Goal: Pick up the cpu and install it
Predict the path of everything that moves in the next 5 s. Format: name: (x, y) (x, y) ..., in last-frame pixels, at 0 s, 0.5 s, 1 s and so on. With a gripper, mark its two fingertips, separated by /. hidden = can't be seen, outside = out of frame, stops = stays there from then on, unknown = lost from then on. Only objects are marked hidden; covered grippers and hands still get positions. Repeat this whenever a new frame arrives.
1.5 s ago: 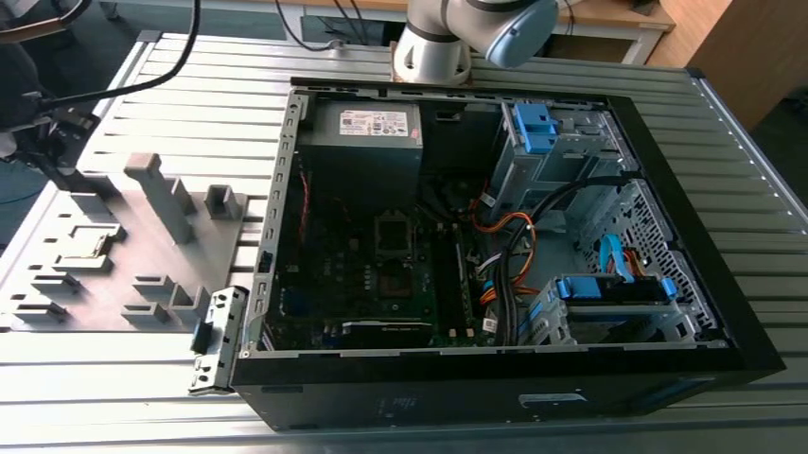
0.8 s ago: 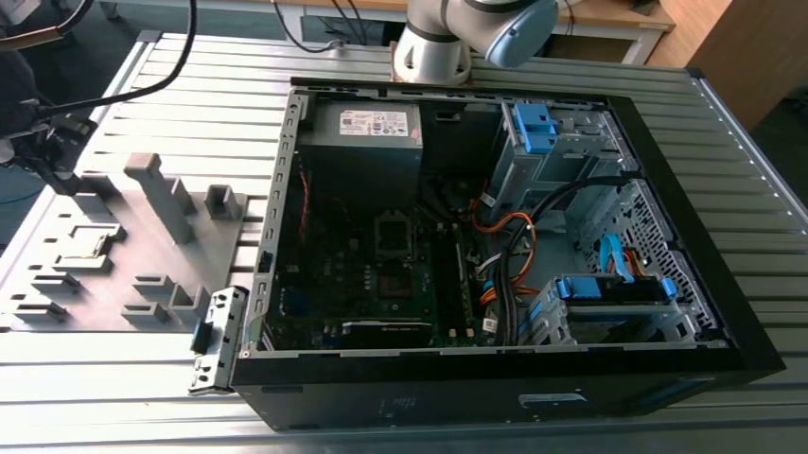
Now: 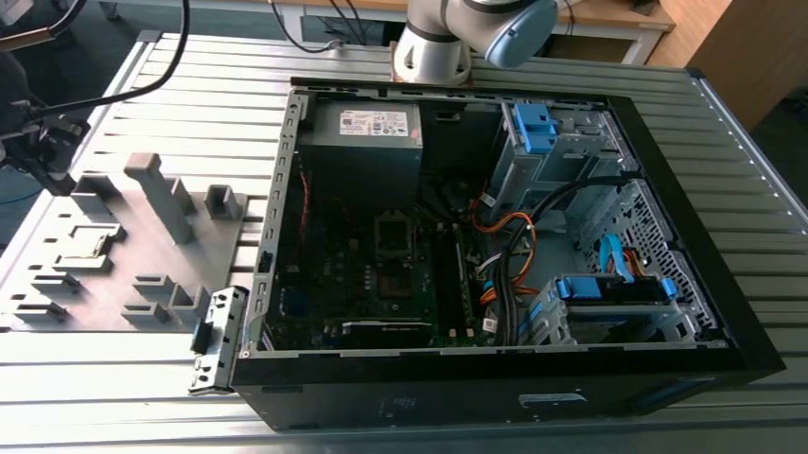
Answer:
gripper: (71, 200)/(71, 200) (71, 201)/(70, 201) (70, 201)/(70, 201) (71, 201)/(70, 201) (69, 204)/(68, 204) (68, 209)/(67, 209) (68, 215)/(67, 215) (71, 220)/(71, 220) (75, 226)/(75, 226) (79, 230)/(78, 230) (80, 234)/(80, 234)

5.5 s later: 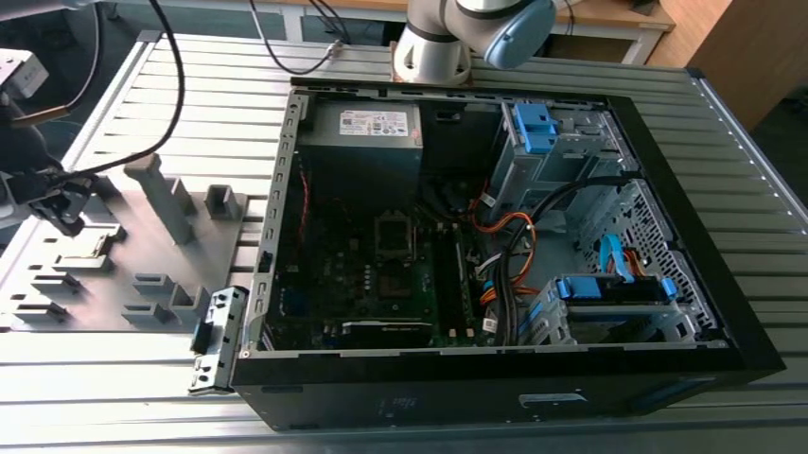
gripper: (82, 239)/(81, 239) (85, 243)/(85, 243) (86, 244)/(85, 244) (86, 244)/(86, 244) (87, 245)/(86, 245) (87, 245)/(86, 245) (88, 246)/(87, 246) (90, 248)/(89, 248) (90, 248)/(89, 248) (93, 249)/(87, 248) (102, 249)/(77, 248)

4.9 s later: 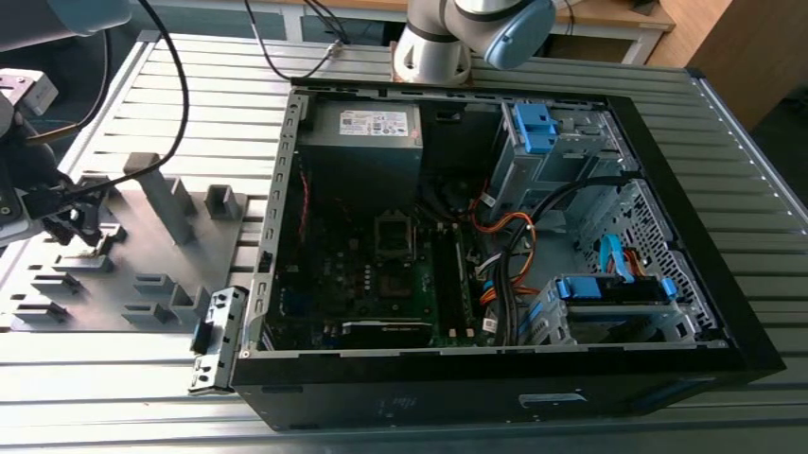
gripper: (99, 249)/(80, 248) (107, 248)/(70, 247) (109, 248)/(67, 247) (110, 249)/(67, 247) (110, 249)/(67, 247) (111, 250)/(69, 248) stops

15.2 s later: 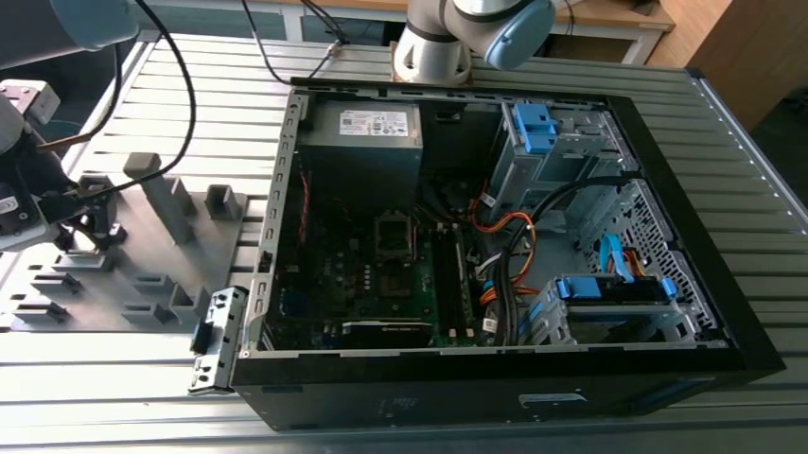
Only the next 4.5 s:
silver square CPU: (83, 241) (81, 239) (80, 237) (80, 237) (78, 236) (74, 232) (71, 228) (68, 226) stops
gripper: (110, 252)/(78, 253) (107, 249)/(74, 249) (107, 249)/(74, 249) (107, 249)/(74, 249) (107, 249)/(74, 249) (103, 245)/(70, 245) (99, 240)/(65, 241) (94, 235)/(59, 235) stops

